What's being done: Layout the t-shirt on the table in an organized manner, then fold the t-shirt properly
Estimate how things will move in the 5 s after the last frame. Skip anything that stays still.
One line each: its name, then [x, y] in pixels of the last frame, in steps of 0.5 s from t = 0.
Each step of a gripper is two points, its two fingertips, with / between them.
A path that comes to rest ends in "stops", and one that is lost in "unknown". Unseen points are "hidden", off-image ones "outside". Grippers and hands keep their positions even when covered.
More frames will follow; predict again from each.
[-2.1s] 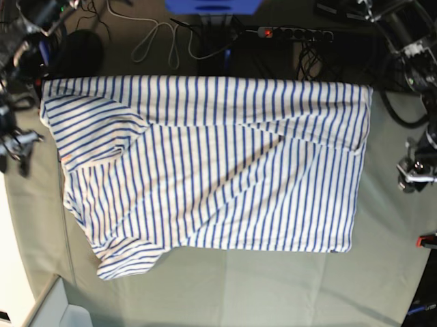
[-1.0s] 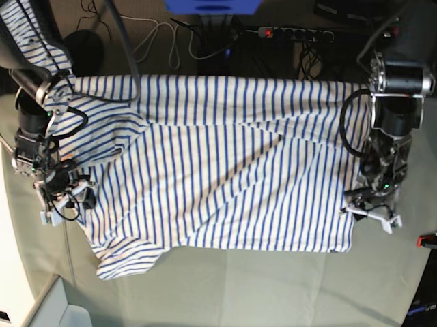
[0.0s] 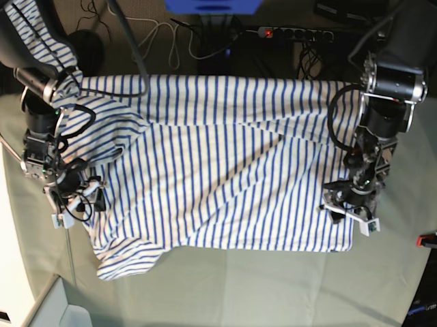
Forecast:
blue-and-white striped t-shirt: [203, 166] [205, 166] [203, 164] [201, 156] [197, 147] stops
robot's left gripper: [352, 210]/[335, 216] [350, 209]/[350, 210] [356, 209]/[356, 209] [372, 217]/[372, 217] [363, 176]/[362, 177] [361, 169]/[361, 170] [371, 164]/[349, 174] [374, 185]/[356, 200] [358, 199]/[338, 209] [359, 192]/[338, 203] [354, 193]/[342, 199]
robot's right gripper: [105, 206]/[88, 206] [98, 206]/[96, 206] [70, 203]/[67, 203] [54, 190]/[52, 190] [51, 162]/[49, 162] [52, 154]/[50, 154] [31, 160]/[16, 157] [47, 182]/[31, 181] [54, 182]/[38, 181] [59, 208]/[42, 208] [84, 202]/[69, 201]

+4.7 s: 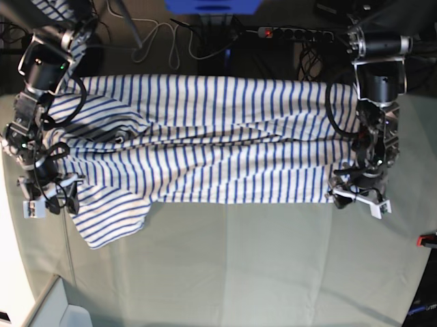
blue-and-white striped t-shirt: [196, 144] [196, 144] [196, 144] [196, 144] [196, 144] [197, 146] [201, 154] [205, 170] [204, 163] [199, 142] [197, 134]
robot's left gripper: [358, 193]/[339, 202] [354, 193]/[342, 199] [352, 192]/[346, 195] [350, 194]/[349, 194] [350, 193]/[349, 194] [351, 193]/[349, 194] [354, 225]/[352, 226] [360, 262]/[358, 262] [357, 249]/[355, 249] [371, 202]/[370, 203] [378, 175]/[377, 176]
robot's right gripper: [76, 210]/[60, 210] [77, 204]/[62, 203] [73, 204]/[58, 203] [69, 196]/[55, 194] [73, 197]/[60, 194] [73, 193]/[72, 193] [53, 229]/[52, 229] [55, 275]/[54, 275] [53, 240]/[52, 239] [46, 190]/[44, 190] [38, 168]/[37, 167]

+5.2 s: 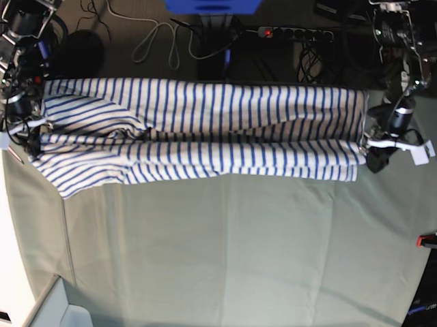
robot's left gripper: [377, 168]/[375, 169] [369, 133]/[368, 134] [365, 119]/[361, 123] [370, 113]/[355, 126] [372, 115]/[357, 129] [379, 122]/[365, 136] stops
robot's right gripper: [36, 156]/[35, 156] [39, 137]/[38, 136] [45, 134]/[36, 132] [17, 140]/[5, 135] [61, 187]/[42, 187] [73, 171]/[57, 171] [52, 174]/[50, 174] [52, 180]/[49, 180] [56, 177]/[50, 176] [60, 185]/[39, 183] [57, 178]/[52, 177]

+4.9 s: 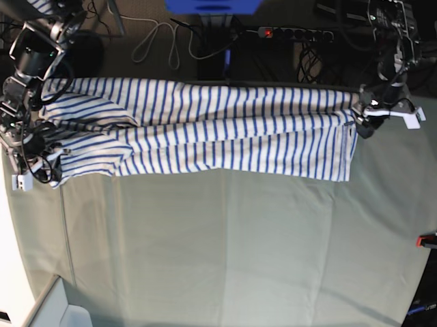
robot's right gripper: [61, 178]/[49, 177] [46, 183]/[44, 183] [41, 165]/[39, 164] [40, 160]/[33, 158] [44, 167]/[33, 164] [52, 188]/[35, 185] [51, 186]/[35, 183] [43, 193]/[42, 192] [29, 173]/[27, 173] [26, 135]/[24, 134] [37, 118]/[36, 117]

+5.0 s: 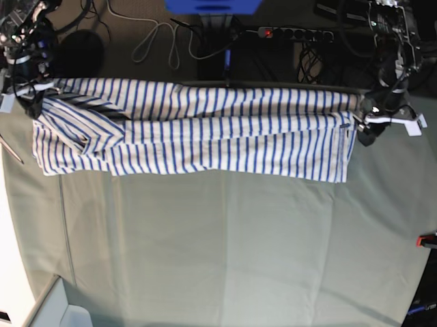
blue-and-white striped t-shirt: [189, 129] [189, 129] [189, 129] [189, 129] [190, 130] [211, 134] [220, 140] [194, 137] [183, 139] [179, 138] [176, 137]
robot's left gripper: [380, 127]/[365, 141] [389, 142]/[365, 163] [367, 133]/[342, 153] [357, 136]/[328, 150] [339, 139]/[336, 140] [375, 154]/[373, 155] [390, 169]/[388, 171] [321, 173]/[318, 174] [239, 170]/[235, 171] [203, 156]/[199, 155] [196, 162]/[192, 161]
robot's right gripper: [37, 118]/[36, 117] [55, 120]/[46, 117] [57, 122]/[46, 119] [62, 123]/[50, 121] [62, 127]/[50, 124] [56, 154]/[43, 152] [116, 131]/[102, 131] [113, 135]/[100, 135] [109, 139]/[95, 139] [109, 134]/[95, 134] [109, 134]/[95, 135]

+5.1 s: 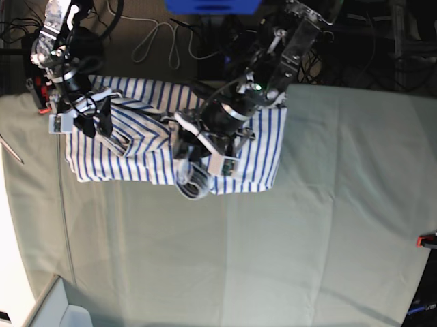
blue-and-white striped t-shirt: [175, 136] [175, 136] [175, 136] [175, 136] [175, 136] [175, 137] [189, 139] [209, 142] [220, 145] [224, 144] [227, 145]
robot's left gripper: [191, 157]/[180, 155] [213, 176]/[190, 171] [322, 172]/[302, 176] [325, 172]/[305, 176] [325, 171]/[305, 176] [344, 172]/[325, 178] [371, 168]/[354, 177] [386, 159]/[370, 168] [394, 140]/[377, 149] [393, 130]/[376, 139] [393, 130]/[376, 139]
robot's right gripper: [109, 134]/[95, 134] [109, 134]/[95, 135] [85, 148]/[69, 148] [82, 139]/[62, 135] [88, 129]/[70, 125] [94, 130]/[90, 130] [96, 150]/[91, 151] [185, 152]/[180, 154] [235, 164]/[230, 167] [254, 173]/[249, 176] [266, 162]/[262, 165]

